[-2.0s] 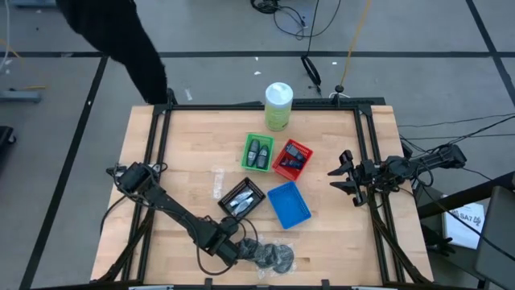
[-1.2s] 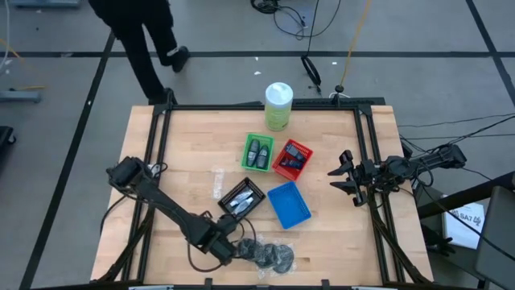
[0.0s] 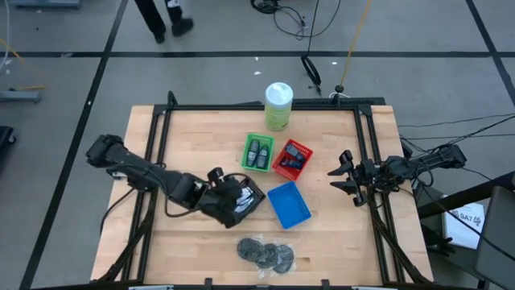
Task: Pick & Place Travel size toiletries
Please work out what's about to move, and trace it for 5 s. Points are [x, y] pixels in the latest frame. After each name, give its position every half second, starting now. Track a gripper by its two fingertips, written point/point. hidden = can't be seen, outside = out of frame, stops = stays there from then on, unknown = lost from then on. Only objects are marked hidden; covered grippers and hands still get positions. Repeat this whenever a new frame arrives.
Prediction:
robot's left gripper: [243, 194]/[243, 194] [245, 201]/[245, 201] [244, 204]/[244, 205] [244, 202]/[245, 204] [243, 199]/[246, 208] [260, 216]/[259, 227] [247, 245]/[244, 256] [256, 237]/[255, 249] [256, 248]/[253, 260] stops

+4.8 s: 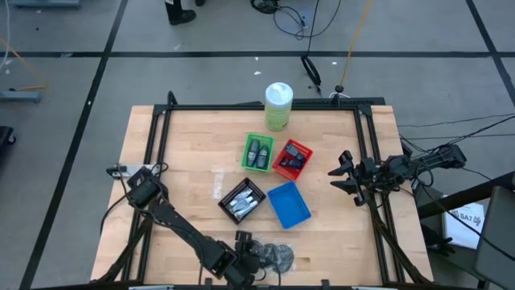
plastic-wrapped dark round item: [252, 250] [252, 248] [253, 246] [252, 245] [257, 244] [274, 231] [286, 208] stops
robot's left gripper: [254, 253]/[252, 265] [251, 244]/[251, 256] [252, 249]/[252, 254] [252, 253]/[252, 253] [257, 252]/[257, 252] [275, 240]/[275, 240] [286, 211]/[286, 211] [290, 206]/[290, 206] [289, 208]/[288, 208] [287, 202]/[286, 205] [287, 200]/[286, 208]

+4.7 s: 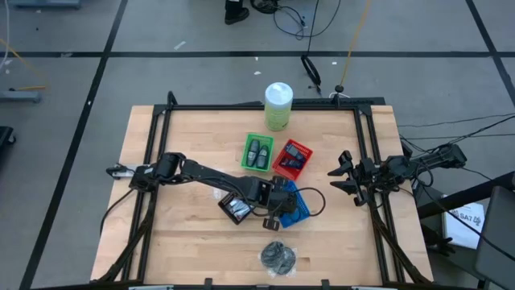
robot's left gripper: [287, 201]/[286, 207] [288, 196]/[286, 206] [281, 202]/[278, 212] [278, 233]/[275, 243] [267, 259]/[264, 270] [246, 207]/[245, 218] [211, 171]/[211, 181] [209, 170]/[209, 179] stops
robot's right gripper: [330, 182]/[328, 175] [330, 182]/[328, 175] [330, 183]/[327, 175] [331, 182]/[328, 175] [335, 179]/[332, 172] [335, 179]/[331, 172] [325, 185]/[322, 178] [295, 228]/[293, 218] [285, 261]/[279, 245] [283, 268]/[277, 253] [280, 263]/[274, 248]

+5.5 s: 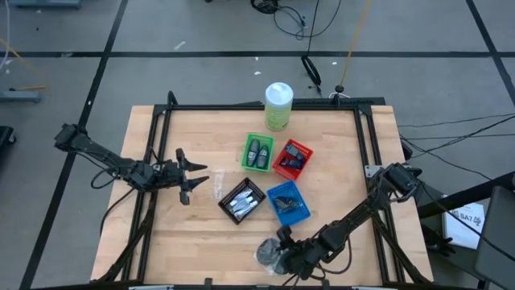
plastic-wrapped dark round item: [269, 252] [270, 244] [267, 244] [263, 244] [266, 230] [277, 213] [288, 201] stops
robot's right gripper: [279, 260]/[275, 252] [278, 251]/[277, 248] [276, 250]/[276, 249] [273, 248]/[273, 248] [275, 234]/[275, 234] [287, 216]/[287, 216] [297, 204]/[297, 204] [297, 207]/[297, 206] [293, 217]/[292, 209] [289, 207]/[289, 198] [286, 212]/[286, 204]

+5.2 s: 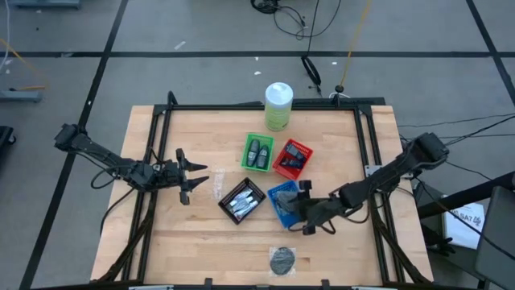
plastic-wrapped dark round item: [282, 261] [282, 261] [282, 261] [282, 260] [282, 259] [283, 256] [283, 253] [282, 248] [282, 243] [283, 226] [284, 203]
robot's right gripper: [286, 211]/[286, 203] [288, 235]/[287, 225] [284, 273]/[279, 253] [286, 272]/[281, 254] [287, 266]/[284, 255] [286, 262]/[286, 261] [284, 266]/[284, 266] [284, 266]/[284, 266] [286, 256]/[286, 256] [286, 235]/[286, 235] [286, 213]/[286, 213]

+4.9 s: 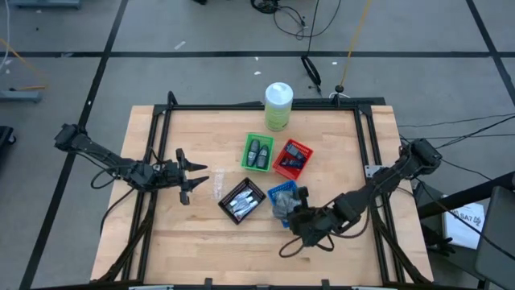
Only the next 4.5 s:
robot's right gripper: [286, 216]/[286, 216] [286, 202]/[286, 202] [290, 206]/[290, 206] [289, 206]/[289, 205] [290, 206]/[290, 198] [320, 200]/[317, 191] [325, 199]/[322, 191] [328, 202]/[324, 194] [340, 200]/[335, 191] [341, 199]/[336, 190]

